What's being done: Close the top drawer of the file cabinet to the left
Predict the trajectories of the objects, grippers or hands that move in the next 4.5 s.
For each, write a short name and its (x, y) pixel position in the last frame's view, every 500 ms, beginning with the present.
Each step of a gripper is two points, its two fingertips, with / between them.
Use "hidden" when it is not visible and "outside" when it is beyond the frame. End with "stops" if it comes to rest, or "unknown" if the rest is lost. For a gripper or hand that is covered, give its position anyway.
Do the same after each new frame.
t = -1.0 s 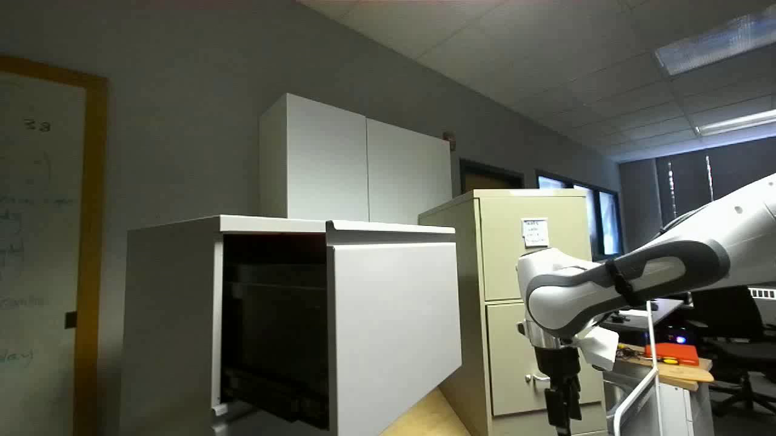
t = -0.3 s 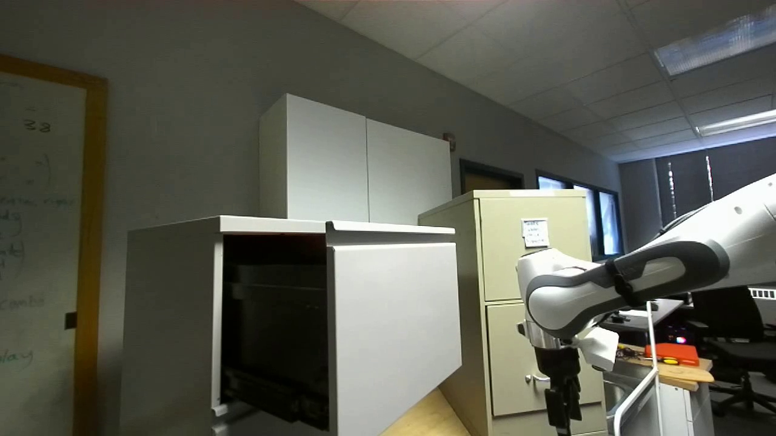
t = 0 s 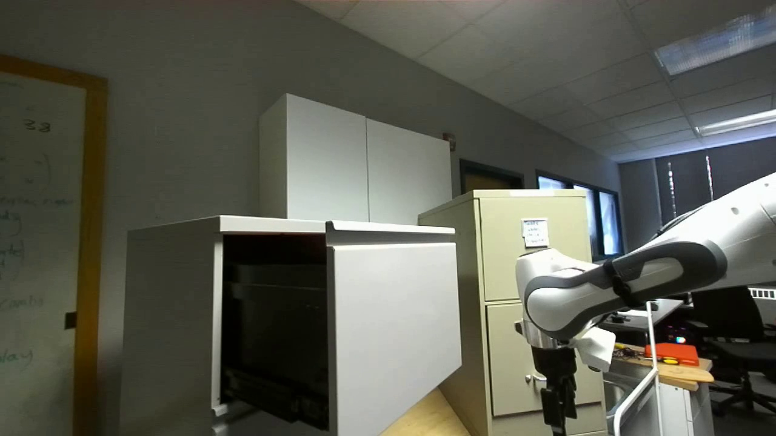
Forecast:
light gray file cabinet drawer: (347, 325) (347, 325) (347, 325) (347, 325) (342, 324) (333, 323) (325, 322) (312, 320) (299, 317) (291, 314)
gripper: (572, 419)/outside (540, 402)/(533, 428) (503, 374)/(499, 383) (471, 332)/(470, 334) (444, 311)/(443, 312) (417, 305)/(416, 306) (381, 299)/(380, 299) (332, 301)/(331, 302) (298, 311)/(296, 312) (276, 325)/(273, 326)

